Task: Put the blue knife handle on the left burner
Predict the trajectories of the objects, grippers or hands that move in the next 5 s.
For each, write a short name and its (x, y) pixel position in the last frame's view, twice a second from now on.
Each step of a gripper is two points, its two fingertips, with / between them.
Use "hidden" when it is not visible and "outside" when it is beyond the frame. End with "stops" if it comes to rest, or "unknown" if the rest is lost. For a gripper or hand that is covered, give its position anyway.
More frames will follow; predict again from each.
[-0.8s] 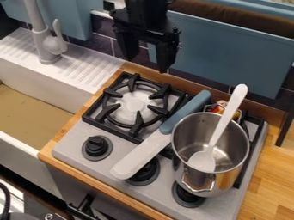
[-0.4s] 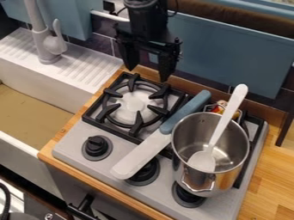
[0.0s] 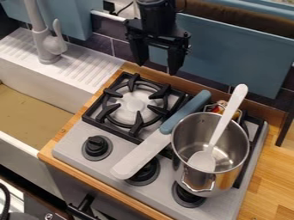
blue-handled toy knife: (159, 137) (159, 137) (159, 137) (159, 137) (160, 140) (160, 142) (158, 140) (151, 131) (145, 122) (133, 111) (117, 106)
black robot gripper: (140, 66)/(173, 75) (145, 79)/(177, 87) (150, 90)/(182, 98) (156, 97)/(188, 105) (157, 102)/(189, 110) (158, 107)/(190, 115) (158, 106)/(188, 115) (156, 98)/(180, 105) (153, 90)/(172, 95) (146, 77)/(163, 82) (133, 72)/(149, 77)

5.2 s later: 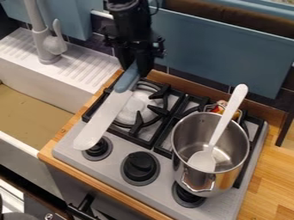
blue-handled toy knife: (110, 105) (112, 113) (120, 120) (125, 121) stops
black robot gripper: (127, 71)/(143, 76) (115, 82)/(132, 85) (113, 90)/(130, 91) (111, 93)/(128, 93) (107, 93)/(124, 92) (97, 93)/(129, 92) (99, 90)/(133, 89) (106, 82)/(142, 83) (115, 74)/(148, 80) (116, 66)/(149, 75) (120, 58)/(155, 67)

